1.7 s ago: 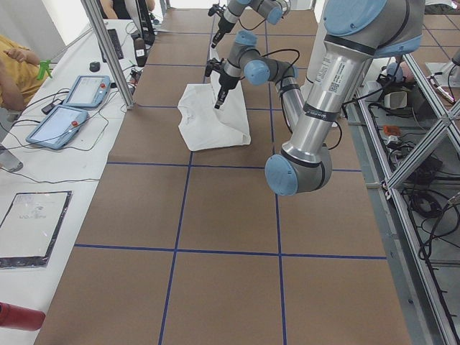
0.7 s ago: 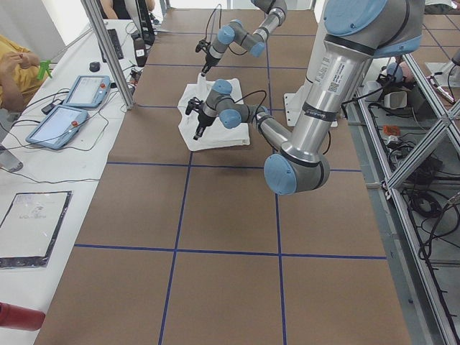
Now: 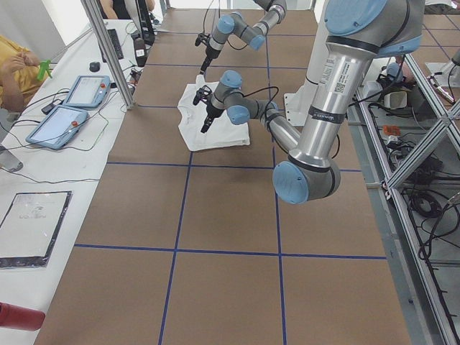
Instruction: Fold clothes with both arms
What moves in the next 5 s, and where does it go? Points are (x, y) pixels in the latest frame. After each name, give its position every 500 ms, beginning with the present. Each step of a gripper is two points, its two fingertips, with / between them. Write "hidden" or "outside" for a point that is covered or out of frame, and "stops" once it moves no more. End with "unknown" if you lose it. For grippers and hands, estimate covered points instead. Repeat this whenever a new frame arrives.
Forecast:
white T-shirt: (213, 115) (213, 115) (213, 115) (213, 115) (213, 115) (208, 121) (199, 130) (192, 134) (185, 139) stops
robot's left gripper: (202, 132)/(206, 124) (225, 143)/(231, 129) (240, 145)/(243, 132) (244, 141)/(245, 137) (245, 139)/(245, 138) (230, 142)/(230, 142) (185, 165)/(185, 165) (143, 161)/(144, 161) (141, 155)/(146, 150) (149, 152)/(160, 141) (151, 152)/(162, 140)
robot's right gripper: (202, 75)/(206, 68) (203, 72)/(207, 64) (203, 72)/(207, 63) (203, 72)/(207, 63) (203, 72)/(207, 64) (203, 73)/(208, 64) (205, 74)/(209, 66) (206, 75)/(210, 67) (207, 79)/(212, 71) (205, 96)/(213, 89) (210, 105)/(219, 100)

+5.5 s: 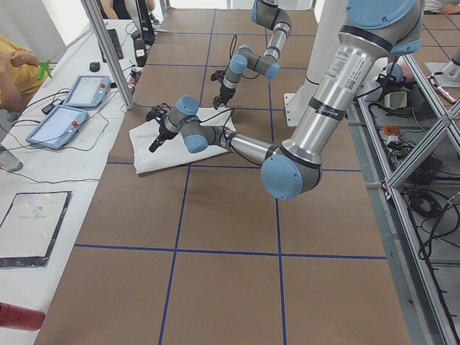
white T-shirt: (183, 140) (183, 140) (183, 140) (185, 138) (199, 125) (212, 113) (215, 111) (219, 110) stops
robot's right gripper: (216, 109)/(224, 105) (218, 110)/(225, 106) (218, 110)/(223, 107) (219, 108)/(220, 108) (220, 96)/(220, 96) (245, 83)/(245, 83) (255, 84)/(256, 83) (241, 80)/(247, 72) (222, 86)/(228, 76) (215, 101)/(221, 90) (217, 105)/(218, 101)

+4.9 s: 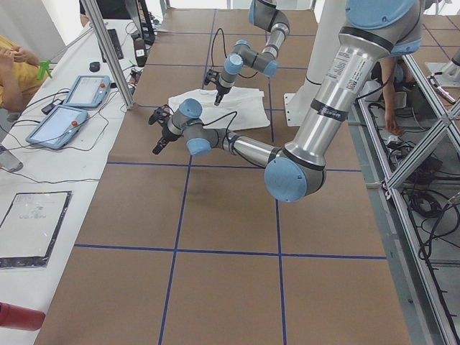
robot's left gripper: (155, 153)/(165, 140) (155, 153)/(165, 141) (155, 153)/(165, 141) (155, 154)/(165, 141) (156, 154)/(166, 141) (157, 153)/(167, 141) (165, 147)/(175, 134) (197, 140)/(205, 125) (235, 133)/(238, 118) (256, 126)/(257, 112) (262, 126)/(262, 116)
robot's right gripper: (216, 105)/(219, 99) (218, 104)/(219, 101) (218, 101)/(219, 101) (217, 92)/(217, 92) (217, 84)/(217, 83) (218, 84)/(219, 74) (225, 75)/(226, 67) (231, 70)/(233, 64) stops

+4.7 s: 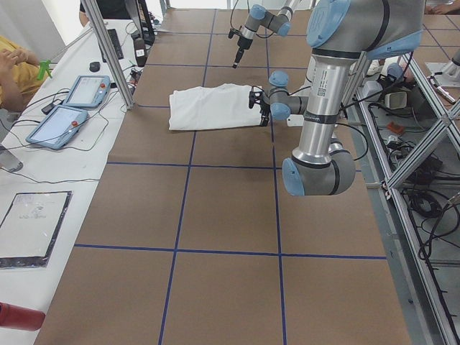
robot's left gripper: (261, 126)/(261, 113) (262, 127)/(263, 117) (263, 126)/(264, 117) (264, 125)/(264, 118) (264, 123)/(264, 120) (264, 117)/(264, 117) stops
robot's right gripper: (234, 69)/(236, 63) (234, 69)/(236, 64) (234, 69)/(236, 64) (234, 69)/(236, 64) (234, 70)/(236, 64) (237, 74)/(241, 69) (245, 84)/(251, 81) (248, 90)/(254, 86) (249, 90)/(255, 86) (251, 92)/(259, 88) (253, 93)/(260, 89)

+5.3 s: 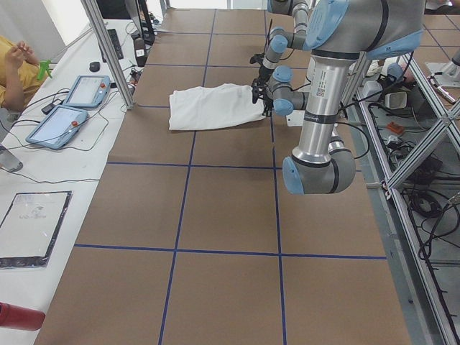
white T-shirt: (217, 106) (217, 106) (217, 106) (217, 106) (217, 106) (219, 105) (224, 102) (229, 100) (228, 100) (221, 100) (218, 102)
robot's left gripper: (264, 115)/(264, 115) (263, 115)/(263, 115) (263, 115)/(263, 114) (263, 114)/(263, 114) (264, 114)/(264, 114) (265, 108)/(265, 107) (271, 91)/(271, 91) (263, 85)/(263, 85) (231, 88)/(231, 88) (203, 97)/(203, 97) (193, 111)/(193, 111)
robot's right gripper: (253, 93)/(260, 89) (254, 94)/(261, 90) (253, 95)/(260, 91) (252, 95)/(257, 92) (252, 94)/(252, 93) (251, 89)/(252, 89) (266, 70)/(267, 70) (263, 66)/(264, 66) (237, 67)/(238, 67) (211, 78)/(212, 77) (201, 86)/(202, 86)

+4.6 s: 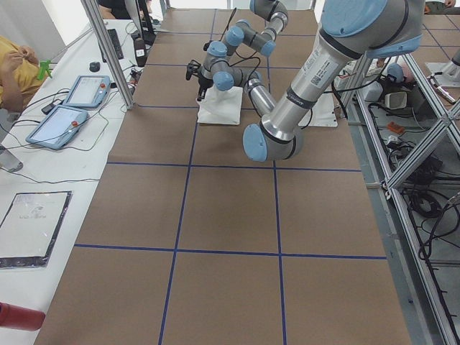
robot's left gripper: (199, 101)/(199, 101) (193, 112)/(193, 112) (193, 116)/(197, 109) (192, 120)/(200, 108) (191, 120)/(200, 108) (191, 119)/(199, 107) (192, 121)/(200, 108) (193, 121)/(201, 109) (192, 125)/(203, 114) (175, 165)/(192, 152) (179, 223)/(193, 203)
robot's right gripper: (208, 80)/(209, 80) (201, 87)/(202, 86) (197, 86)/(203, 82) (210, 98)/(217, 90) (210, 103)/(216, 94) (190, 95)/(197, 85) (175, 83)/(182, 73) (180, 77)/(186, 67) (192, 54)/(194, 45) (204, 24)/(203, 16) (222, 11)/(222, 4)

